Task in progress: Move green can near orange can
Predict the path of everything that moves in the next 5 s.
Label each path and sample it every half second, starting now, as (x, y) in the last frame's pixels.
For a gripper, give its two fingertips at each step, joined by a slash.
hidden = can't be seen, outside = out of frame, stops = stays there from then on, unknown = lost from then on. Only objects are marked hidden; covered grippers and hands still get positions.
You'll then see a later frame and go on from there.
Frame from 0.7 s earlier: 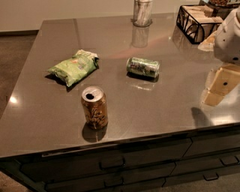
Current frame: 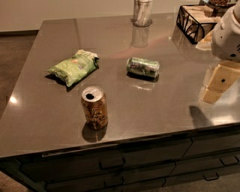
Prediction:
green can: (143, 68) (143, 68) (143, 68) (143, 68) (143, 68) (143, 68) (143, 68) (139, 70) (131, 75) (123, 80) (119, 88)
robot gripper: (203, 106)/(197, 47) (186, 93)/(183, 44) (171, 87)/(172, 45) (156, 84)/(161, 48) (148, 83)/(154, 53) (144, 82)/(151, 58) (145, 78)/(149, 62) (142, 80)/(146, 63) (134, 85)/(139, 68) (127, 91)/(131, 73) (123, 99)/(127, 81)

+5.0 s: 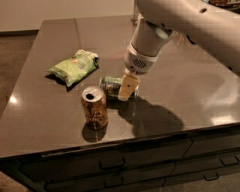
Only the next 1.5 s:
green can: (119, 88) (116, 93) (114, 96) (114, 96)
robot gripper: (123, 99)/(127, 81) (120, 105)/(124, 86) (117, 107)/(121, 89) (116, 108)/(120, 90)

